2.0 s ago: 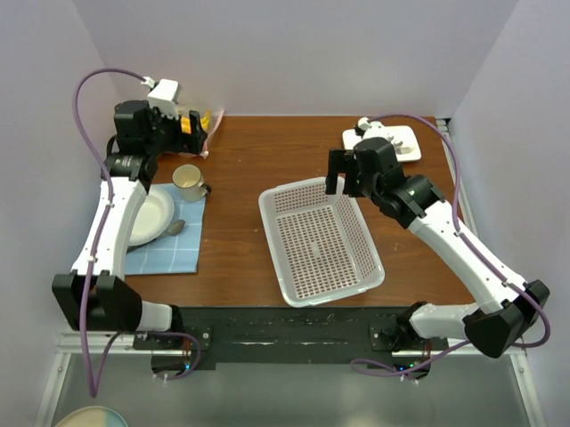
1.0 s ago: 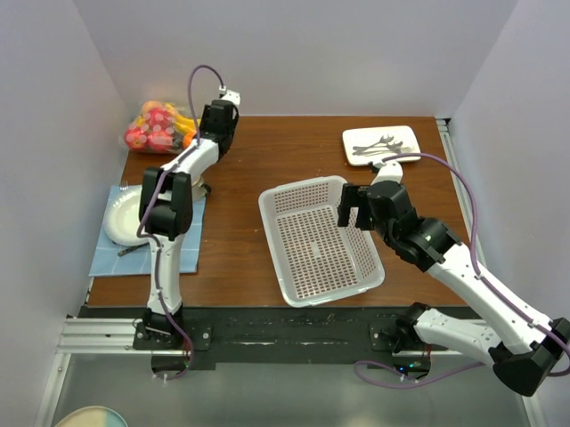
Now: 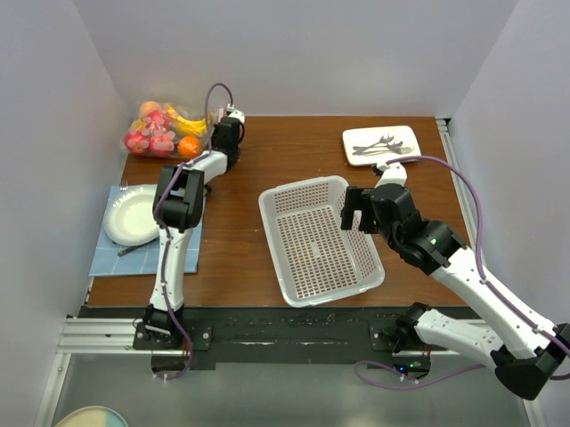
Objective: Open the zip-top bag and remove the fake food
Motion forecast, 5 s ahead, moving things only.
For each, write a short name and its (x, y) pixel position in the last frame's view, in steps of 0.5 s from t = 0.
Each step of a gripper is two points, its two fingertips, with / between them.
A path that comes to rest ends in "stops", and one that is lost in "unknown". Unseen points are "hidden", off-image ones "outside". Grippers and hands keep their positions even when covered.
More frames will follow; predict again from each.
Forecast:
clear zip-top bag of fake food: (169, 131) (206, 103) (224, 114) (209, 162) (229, 200) (228, 212) (229, 220) (229, 220) (242, 227) (248, 219) (265, 202)
white perforated plastic basket: (321, 241) (321, 241) (321, 241) (324, 240) (332, 236) (336, 233) (336, 233) (336, 233) (336, 233) (338, 233) (352, 233)
fake orange: (189, 147) (201, 105) hidden hidden (211, 204) (215, 212) (223, 219) (222, 218) (228, 218) (237, 208) (256, 188)
robot's left gripper: (210, 143)/(210, 143) (214, 89)/(214, 89) (197, 76)/(197, 76) (196, 142)/(196, 142) (206, 178)/(206, 178) (231, 203)/(231, 203) (238, 210)/(238, 211) (237, 209)/(237, 209) (232, 195)/(237, 223) (209, 162)/(226, 195) (197, 150)/(205, 175)
robot's right gripper: (343, 211)/(376, 211) (335, 210)/(368, 208) (318, 216)/(347, 213) (313, 208)/(340, 205) (331, 189)/(359, 190) (288, 172)/(321, 159) (261, 201)/(277, 171) (249, 214)/(259, 185) (249, 206)/(249, 206) (264, 199)/(264, 199) (282, 178)/(282, 178)

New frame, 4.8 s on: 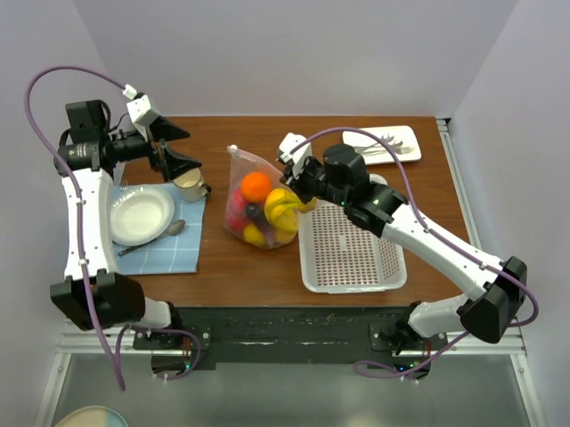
clear zip-top bag of fake food: (264, 201) (267, 204) (266, 206) (264, 208) (262, 207) (265, 213) stops
fake orange: (256, 187) (258, 190) (256, 193) (253, 195) (250, 193) (255, 197) (259, 199) stops
robot's left gripper: (190, 135)/(202, 162) (215, 163)/(219, 189) (232, 172)/(231, 201) (236, 173)/(235, 182) (236, 169)/(236, 172) (239, 175)/(239, 175) (246, 178)/(246, 178) stops
robot's right gripper: (281, 178)/(281, 178) (281, 183)/(281, 183) (279, 183)/(279, 183) (276, 184)/(276, 184) (273, 190)/(274, 189) (244, 164)/(252, 149) (230, 179)/(235, 169) (234, 176)/(236, 173) (246, 179)/(251, 169) (242, 171)/(249, 158) (234, 182)/(240, 167)

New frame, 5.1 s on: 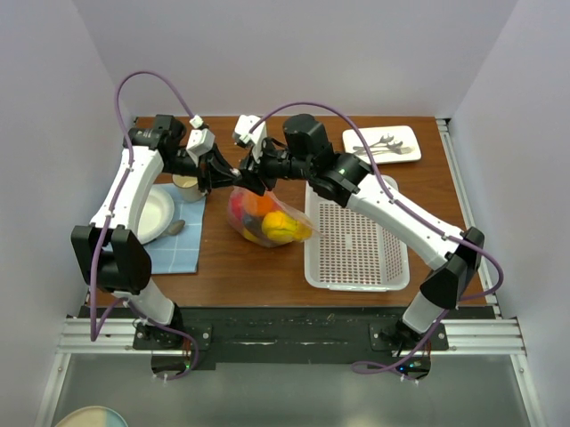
clear zip-top bag of fake food: (266, 214) (266, 214) (266, 214) (266, 215) (265, 214) (262, 212) (260, 210) (260, 210) (260, 211) (261, 206) (255, 206)
robot's left gripper: (246, 180)/(246, 180) (246, 180)/(246, 180) (246, 181)/(246, 181) (246, 181)/(246, 181) (247, 183)/(247, 183) (242, 172)/(242, 172) (242, 173)/(242, 173) (242, 174)/(242, 174) (244, 176)/(244, 176) (244, 171)/(244, 171) (234, 160)/(234, 160)
robot's right gripper: (234, 181)/(240, 167) (232, 181)/(235, 171) (232, 179)/(236, 168) (233, 176)/(235, 171) (244, 177)/(245, 174) (256, 188)/(263, 172) (230, 173)/(238, 157) (225, 172)/(230, 160) (231, 170)/(232, 167) (256, 183)/(258, 180) (295, 211)/(297, 208)

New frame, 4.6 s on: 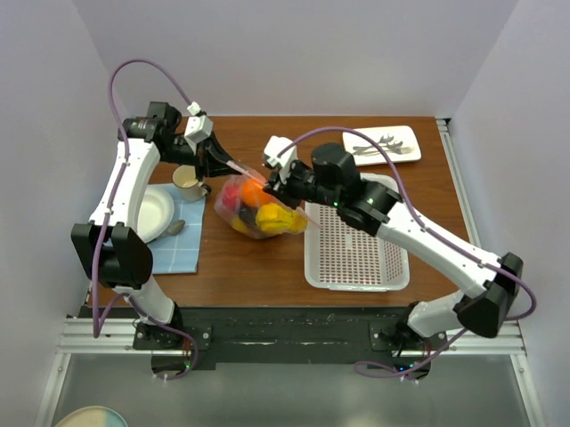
clear zip-top bag of fake food: (259, 206) (254, 206) (249, 205) (247, 205) (247, 205) (246, 206) (246, 209) (245, 216) (244, 224) (245, 232) (246, 240)
fake orange: (256, 192) (253, 191) (250, 191) (249, 191) (250, 191) (249, 195) (247, 200) (243, 208) (240, 217) (243, 232) (248, 247)
robot's left gripper: (243, 169)/(243, 169) (233, 161)/(233, 161) (245, 174)/(245, 174) (247, 173)/(247, 173) (248, 173)/(248, 173) (247, 177)/(247, 177) (246, 183)/(246, 183) (245, 153)/(247, 179) (247, 154)/(248, 186) (223, 186)/(235, 210) (213, 200)/(226, 219)
robot's right gripper: (265, 188)/(266, 185) (299, 216)/(302, 212) (281, 201)/(292, 185) (269, 210)/(279, 195) (265, 210)/(273, 196) (267, 205)/(272, 198) (271, 201)/(271, 200) (268, 204)/(268, 204) (266, 204)/(266, 204) (270, 220)/(270, 220) (273, 270)/(273, 270)

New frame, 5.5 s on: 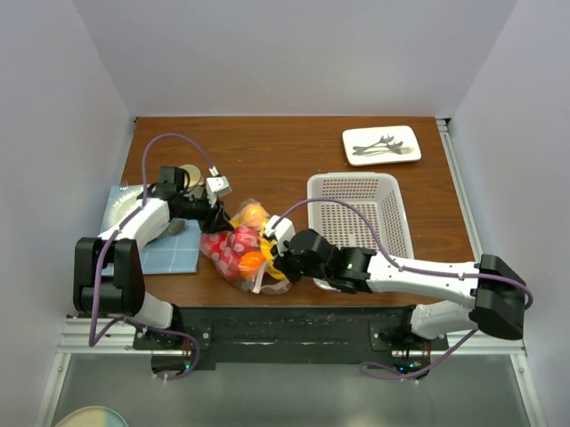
clear zip-top bag of fake food: (247, 248) (245, 248) (243, 253) (246, 254) (246, 254) (243, 251) (240, 250) (244, 252) (241, 254) (243, 260) (243, 261)
fake orange: (252, 264) (250, 262) (245, 275) (246, 285) (243, 284) (240, 287) (240, 295) (273, 295) (313, 254) hidden (380, 263)
robot's left gripper: (230, 221)/(233, 227) (227, 225)/(227, 225) (223, 225)/(223, 225) (223, 225)/(223, 225) (222, 225)/(222, 225) (223, 225)/(223, 225) (223, 225)/(223, 225) (224, 224)/(224, 224) (223, 220)/(223, 220) (211, 206)/(223, 228) (244, 203)/(246, 237)
robot's right gripper: (274, 264)/(274, 264) (281, 255)/(287, 249) (279, 284)/(279, 284) (266, 302)/(266, 302) (255, 279)/(260, 273) (225, 294)/(245, 267) (223, 300)/(240, 276) (258, 305)/(272, 284) (304, 253)/(327, 237) (332, 242)/(366, 233) (294, 270)/(294, 270)

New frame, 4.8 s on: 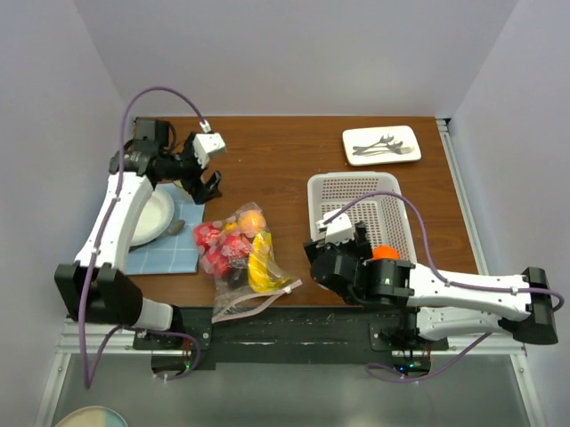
clear zip-top bag of fake food: (243, 261) (243, 261) (243, 261) (239, 256) (239, 246) (246, 237) (252, 229) (253, 228) (250, 228) stops
fake orange: (385, 258) (375, 269) (364, 262) (368, 264) (372, 264) (377, 259) (380, 257) stops
robot's left gripper: (209, 169)/(223, 195) (248, 257)/(244, 289) (255, 267)/(251, 300) (261, 274)/(256, 306) (265, 273)/(265, 273) (267, 256)/(267, 256) (273, 226)/(273, 226) (272, 227)/(272, 227) (265, 219)/(265, 219) (255, 211)/(255, 211) (251, 207)/(254, 214)
robot's right gripper: (317, 247)/(348, 235) (283, 287)/(283, 287) (281, 289)/(281, 289) (290, 290)/(290, 290) (290, 300)/(290, 300) (263, 296)/(282, 278) (285, 250)/(298, 245) (265, 236)/(271, 234) (295, 240)/(295, 240) (304, 247)/(304, 247) (306, 253)/(309, 252)

